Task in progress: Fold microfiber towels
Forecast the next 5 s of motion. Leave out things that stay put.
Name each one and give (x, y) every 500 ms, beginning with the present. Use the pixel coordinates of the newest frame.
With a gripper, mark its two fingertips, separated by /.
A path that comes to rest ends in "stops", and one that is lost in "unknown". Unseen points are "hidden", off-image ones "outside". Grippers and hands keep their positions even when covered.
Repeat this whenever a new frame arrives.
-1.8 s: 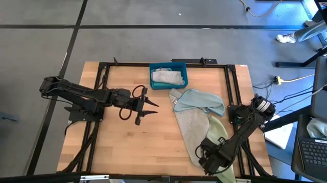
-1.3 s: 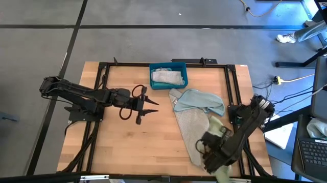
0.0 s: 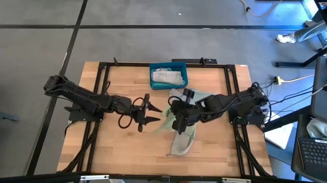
light green microfiber towel: (175, 121) (173, 119) (173, 120) (168, 121) (162, 122) (159, 123) stops
robot's left gripper: (162, 112)/(161, 119) (162, 104)/(162, 111) (160, 102)/(160, 105) (156, 99)/(156, 99) (143, 97)/(143, 97) (144, 102)/(144, 102) (151, 101)/(152, 103) (154, 107)/(154, 109) (154, 104)/(154, 106) (154, 101)/(154, 103) (158, 106)/(157, 108)
robot's right gripper: (172, 107)/(172, 107) (169, 107)/(169, 106) (169, 108)/(169, 107) (168, 107)/(168, 107) (161, 117)/(161, 116) (160, 116)/(160, 115) (176, 131)/(177, 127) (175, 149)/(180, 143) (175, 148)/(179, 143) (173, 148)/(177, 144) (176, 146)/(176, 146)

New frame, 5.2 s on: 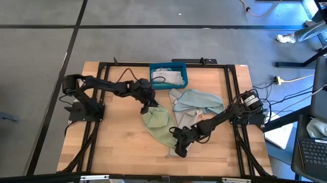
robot's left gripper: (158, 105)/(158, 107) (158, 106)/(158, 107) (155, 110)/(155, 111) (154, 114)/(154, 115) (154, 114)/(153, 115) (155, 109)/(154, 115) (155, 117)/(154, 122) (154, 126)/(153, 129) (143, 135)/(143, 139) (143, 140)/(143, 144) (154, 112)/(154, 120)

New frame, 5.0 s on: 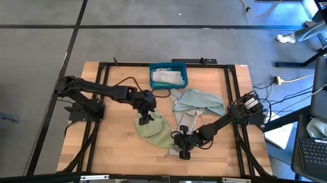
robot's left gripper: (154, 112)/(154, 120) (156, 113)/(155, 119) (155, 119)/(154, 124) (156, 123)/(154, 127) (150, 129)/(148, 134) (151, 123)/(149, 129) (148, 118)/(148, 123) (148, 124)/(148, 124) (152, 120)/(152, 120) (153, 116)/(152, 120) (154, 119)/(153, 124)

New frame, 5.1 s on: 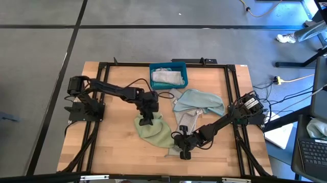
light green microfiber towel: (155, 129) (155, 129) (155, 129) (150, 125) (146, 118) (144, 104) (144, 93) (142, 89) (141, 90) (140, 90) (143, 99)
robot's left gripper: (153, 120)/(152, 125) (153, 124)/(152, 128) (150, 123)/(150, 123) (142, 112)/(142, 112) (131, 107)/(131, 107) (126, 93)/(126, 93) (118, 83)/(118, 83) (120, 81)/(120, 81) (119, 87)/(119, 87) (117, 81)/(117, 81) (117, 98)/(117, 98)
robot's right gripper: (175, 144)/(175, 143) (176, 144)/(176, 143) (174, 143)/(174, 143) (167, 134)/(167, 134) (161, 109)/(161, 109) (162, 90)/(162, 90) (158, 74)/(158, 74) (161, 65)/(161, 65) (167, 64)/(167, 64) (168, 59)/(168, 59) (170, 77)/(170, 77)

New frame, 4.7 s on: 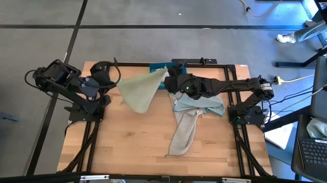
light green microfiber towel: (141, 89) (144, 105) (143, 100) (143, 95) (142, 90) (143, 99) (147, 113) (148, 128) (146, 115) (146, 112) (149, 128)
robot's left gripper: (117, 85)/(117, 85) (114, 112)/(114, 112) (112, 122)/(112, 122) (116, 111)/(116, 111) (111, 97)/(111, 97) (108, 91)/(108, 91) (117, 125)/(117, 125) (123, 151)/(123, 151) (117, 113)/(117, 113) (114, 123)/(114, 123) (129, 160)/(129, 160)
robot's right gripper: (167, 66)/(167, 66) (171, 95)/(171, 95) (174, 101)/(174, 101) (171, 73)/(171, 73) (170, 62)/(170, 62) (171, 65)/(171, 65) (181, 103)/(181, 102) (186, 124)/(186, 123) (173, 74)/(173, 74) (176, 92)/(176, 92) (187, 126)/(187, 126)

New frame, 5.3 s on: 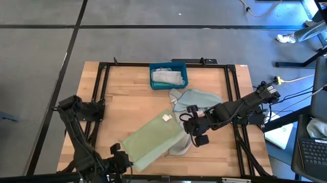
robot's left gripper: (132, 165)/(132, 165) (125, 155)/(125, 155) (121, 146)/(121, 146) (122, 147)/(122, 147) (122, 141)/(122, 142) (124, 132)/(123, 137) (128, 131)/(126, 136) (129, 129)/(126, 133) (130, 131)/(128, 134) (128, 133)/(127, 133) (125, 133)/(125, 134)
robot's right gripper: (188, 127)/(188, 127) (178, 120)/(178, 119) (177, 114)/(177, 114) (172, 110)/(172, 109) (173, 111)/(172, 108) (179, 110)/(179, 103) (179, 117)/(178, 111) (183, 117)/(182, 111) (182, 117)/(182, 112) stops

